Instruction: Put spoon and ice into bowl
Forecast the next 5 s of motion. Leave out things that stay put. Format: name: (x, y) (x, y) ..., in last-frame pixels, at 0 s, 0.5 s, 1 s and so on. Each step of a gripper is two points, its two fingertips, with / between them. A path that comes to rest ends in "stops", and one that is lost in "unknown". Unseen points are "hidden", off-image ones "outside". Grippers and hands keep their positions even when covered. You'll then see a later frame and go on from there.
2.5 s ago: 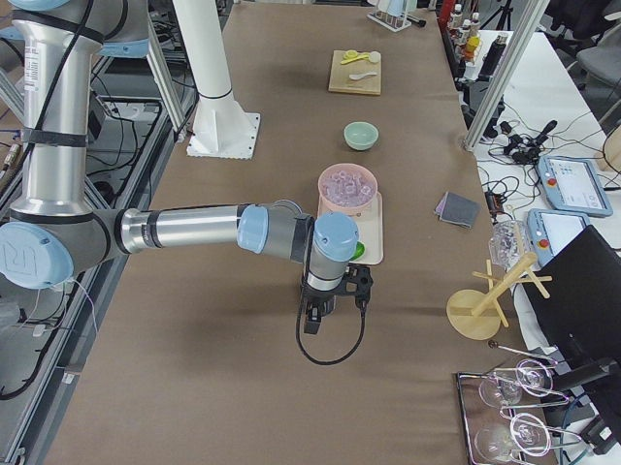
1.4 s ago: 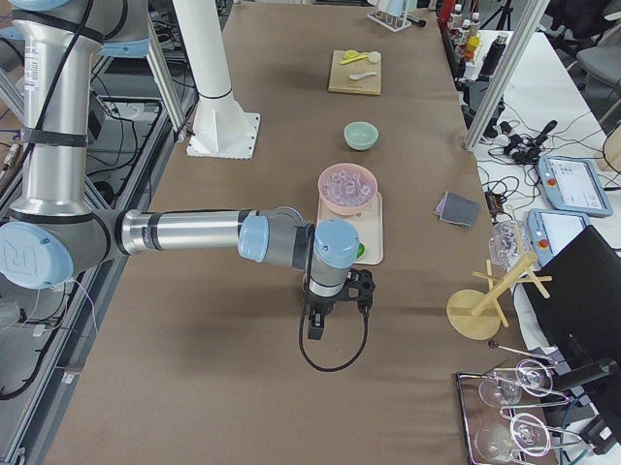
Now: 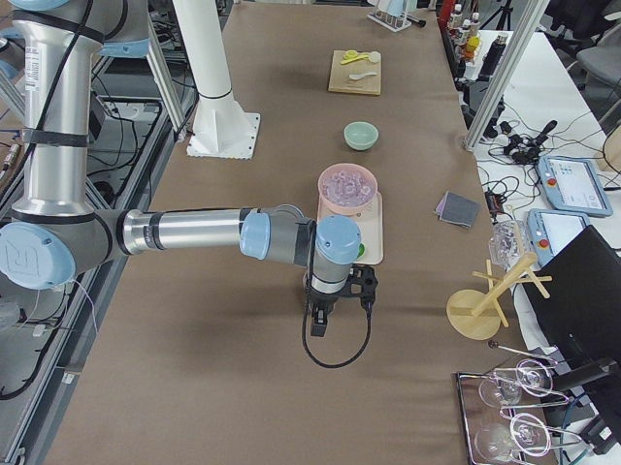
white ceramic spoon: (362, 76) (362, 76) (362, 76) (362, 76) (362, 76) (362, 76) (362, 75) (361, 75) (360, 75) (366, 70) (373, 66)
left gripper: (317, 336)/(319, 328) (334, 321)/(335, 314) (350, 306)/(350, 299) (363, 293)/(362, 286) (364, 288)/(363, 281) (365, 283)/(364, 276) (364, 280)/(363, 273) (364, 278)/(363, 272) (364, 277)/(363, 270) (361, 249)/(361, 243) (359, 222)/(359, 216)

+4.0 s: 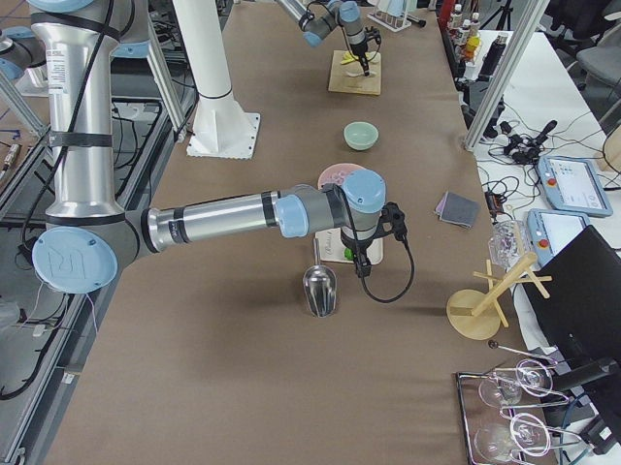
white ceramic spoon: (360, 75) (366, 70) (373, 66) (374, 68) (370, 76) (367, 84) (365, 87) stops
left gripper: (364, 277)/(363, 270) (362, 250)/(361, 243) (359, 222)/(359, 216) (360, 205)/(360, 200) (365, 197)/(364, 192) (370, 190)/(369, 185) (370, 190)/(369, 185) stops
right gripper: (367, 76)/(367, 73) (373, 72)/(373, 69) (379, 68)/(379, 65) (380, 70)/(380, 67) (377, 79)/(377, 76) (373, 87)/(373, 84) (372, 90)/(372, 87) stops

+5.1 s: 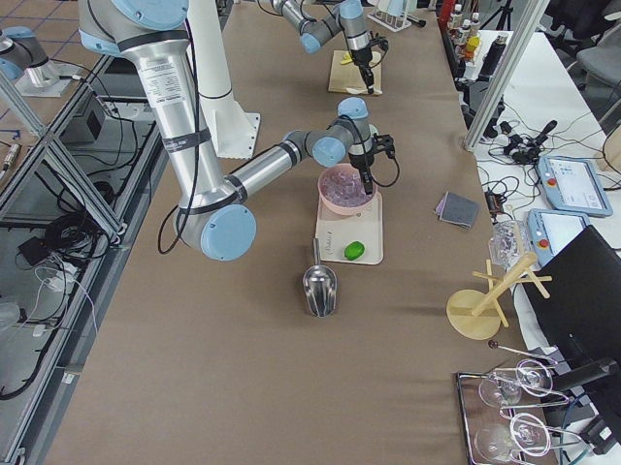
white ceramic spoon: (364, 91) (364, 91) (365, 91) (365, 91) (365, 91) hidden hidden hidden (371, 137) stops
clear ice cube: (367, 190) (367, 190) (367, 190) (368, 188) (369, 178) (369, 161) (368, 149) (368, 139) (368, 129) (365, 126) (362, 127)
left gripper: (369, 194)/(369, 190) (368, 193)/(368, 189) (368, 192)/(368, 189) (369, 189)/(369, 186) (370, 179)/(370, 176) (370, 162)/(370, 159) (369, 150)/(369, 147) (369, 140)/(369, 137) (369, 130)/(369, 127) (365, 127)/(365, 124) (363, 128)/(361, 125)
right gripper: (371, 94)/(371, 91) (371, 94)/(371, 91) (371, 94)/(371, 91) (372, 94)/(372, 91) (375, 99)/(374, 96) (379, 110)/(379, 107) (381, 101)/(380, 98) (381, 86)/(380, 82) (381, 72)/(380, 67) (386, 53)/(385, 49) (389, 47)/(388, 43)

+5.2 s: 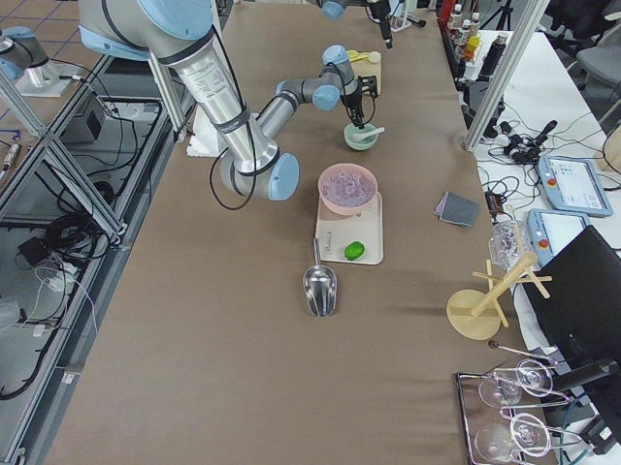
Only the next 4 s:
clear ice cube: (360, 129) hidden hidden hidden hidden (360, 141) stops
left gripper: (362, 129)/(358, 126) (356, 171)/(354, 168) (349, 214)/(350, 210) (343, 256)/(346, 252) (339, 296)/(341, 290) (333, 325)/(334, 318) (323, 333)/(324, 326) (318, 337)/(319, 329) (317, 338)/(318, 330)

